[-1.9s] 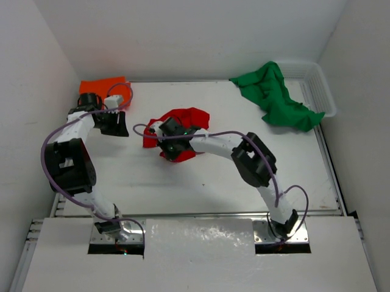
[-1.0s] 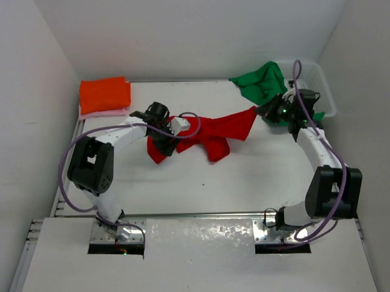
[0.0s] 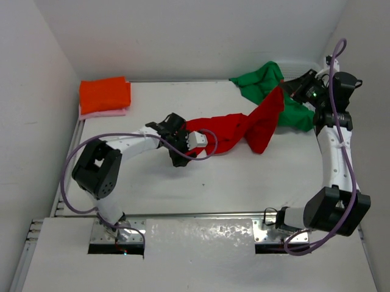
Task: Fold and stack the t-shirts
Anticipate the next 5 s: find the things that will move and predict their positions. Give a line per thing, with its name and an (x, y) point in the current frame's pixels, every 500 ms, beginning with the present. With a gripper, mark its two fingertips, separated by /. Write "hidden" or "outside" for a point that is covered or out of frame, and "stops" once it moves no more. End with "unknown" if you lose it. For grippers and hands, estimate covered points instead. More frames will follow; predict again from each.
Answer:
red t-shirt: (236, 129) (228, 111) (204, 63) (210, 89) (213, 141) (200, 153) (199, 155) (199, 156) (199, 156) (199, 156) (197, 128)
robot's left gripper: (182, 152)/(185, 165) (183, 152)/(183, 152) (102, 37)/(102, 37) (92, 45)/(92, 45) (103, 77)/(103, 77) (136, 90)/(141, 93) (173, 166)/(174, 173) (176, 174)/(177, 179) (174, 174)/(175, 180) (172, 173)/(172, 173) (166, 101)/(166, 101)
robot's right gripper: (280, 82)/(280, 82) (279, 88)/(279, 88) (305, 24)/(305, 24) (322, 20)/(322, 20) (303, 50)/(303, 50) (254, 93)/(254, 93) (255, 97)/(255, 97) (255, 102)/(255, 102) (256, 101)/(256, 101) (258, 100)/(258, 100) (265, 66)/(265, 66)

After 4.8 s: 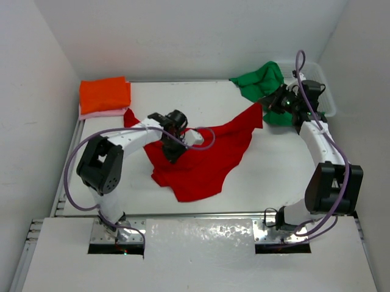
red t-shirt: (199, 156) (193, 95) (192, 79) (188, 108) (178, 107) (178, 86) (205, 39) (200, 89) (189, 132) (186, 136) (187, 118)
robot's left gripper: (173, 162)/(173, 162) (119, 10)/(119, 10) (126, 59)/(126, 59) (92, 79)/(92, 79) (74, 58)/(74, 58) (101, 41)/(101, 41) outside (115, 99)/(115, 99) (114, 170)/(114, 170) (110, 174)/(110, 174) (115, 146)/(115, 146)
robot's right gripper: (260, 99)/(260, 99) (290, 7)/(290, 7) (279, 70)/(279, 70) (284, 90)/(284, 90) (301, 52)/(301, 52) (270, 24)/(270, 24) outside (262, 118)/(262, 118) (244, 175)/(244, 175) (245, 158)/(245, 158) (254, 155)/(254, 155)

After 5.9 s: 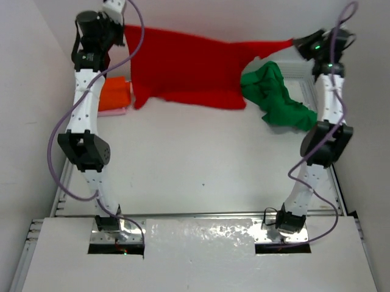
red t-shirt: (189, 67) (222, 57) (204, 125) (199, 139) (198, 134) (197, 130) (197, 127) stops
robot's left gripper: (121, 25)/(121, 25) (127, 51)/(127, 51) (128, 139)/(128, 139) (124, 167)/(124, 167) (127, 145)/(127, 145) (130, 140)/(130, 140) (128, 143)/(128, 143) (129, 135)/(129, 135) (131, 130)/(131, 130) (127, 126)/(131, 128) (118, 128)/(130, 131)
robot's right gripper: (293, 37)/(293, 37) (303, 42)/(303, 42) (264, 153)/(264, 153) (257, 172)/(257, 172) (258, 136)/(258, 136) (252, 117)/(252, 117) (251, 112)/(251, 112) (256, 108)/(256, 108) (261, 114)/(261, 114) (254, 107)/(257, 108) (260, 115)/(265, 116)

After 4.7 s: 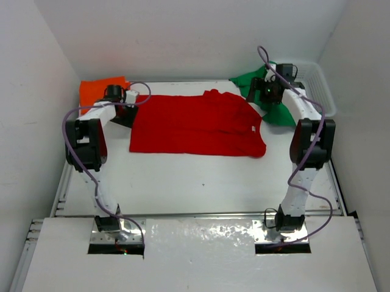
red t-shirt: (197, 124) (197, 124) (197, 124) (198, 124) (199, 124) (199, 125) (196, 138) (193, 150) (192, 155) stops
robot's left gripper: (122, 123)/(130, 126) (125, 144)/(136, 147) (132, 150)/(141, 152) (137, 150)/(137, 150) (136, 150)/(136, 150) (135, 150)/(135, 150) (130, 156)/(130, 156) (117, 177)/(122, 180) (105, 124)/(115, 130) (170, 109)/(173, 114) (232, 158)/(230, 163)
robot's right gripper: (246, 98)/(263, 101) (260, 137)/(263, 138) (251, 152)/(260, 154) (257, 152)/(257, 152) (258, 145)/(264, 147) (257, 148)/(268, 153) (259, 159)/(259, 159) (257, 187)/(262, 191) (268, 154)/(280, 159) (260, 135)/(266, 137) (254, 140)/(257, 141)

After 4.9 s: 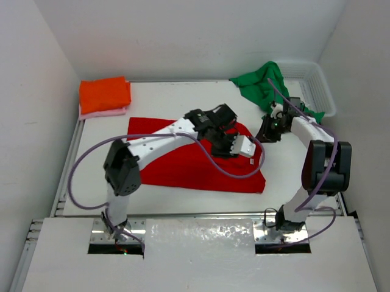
robot's left gripper: (229, 153)/(227, 158) (231, 168)/(229, 172) (236, 157)/(233, 164) (235, 171)/(233, 177) (238, 167)/(237, 171) (242, 162)/(241, 165) (239, 160)/(238, 162) (239, 159)/(239, 161) (239, 159)/(239, 159) (232, 159)/(232, 159) (218, 167)/(218, 167)
robot's right gripper: (255, 139)/(258, 140) (255, 138)/(258, 139) (252, 139)/(255, 140) (250, 143)/(253, 144) (250, 145)/(253, 146) (251, 145)/(253, 146) (251, 145)/(253, 145) (252, 145)/(252, 145) (252, 143)/(252, 143) (253, 143)/(253, 143) (249, 164)/(249, 164)

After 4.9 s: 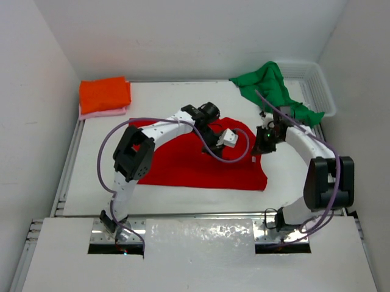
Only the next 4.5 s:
robot's left gripper: (222, 160)/(222, 160) (213, 177)/(213, 177) (216, 162)/(212, 170) (217, 150)/(220, 160) (219, 156)/(221, 163) (221, 151)/(223, 158) (217, 159)/(219, 165) (216, 159)/(216, 161) (210, 132)/(216, 145) (167, 134)/(168, 139)
robot's right gripper: (251, 153)/(251, 153) (246, 182)/(246, 182) (246, 164)/(249, 165) (245, 162)/(250, 163) (246, 159)/(246, 159) (246, 157)/(246, 157) (246, 157)/(246, 157) (246, 152)/(246, 152) (247, 144)/(262, 147) (259, 170)/(270, 175)

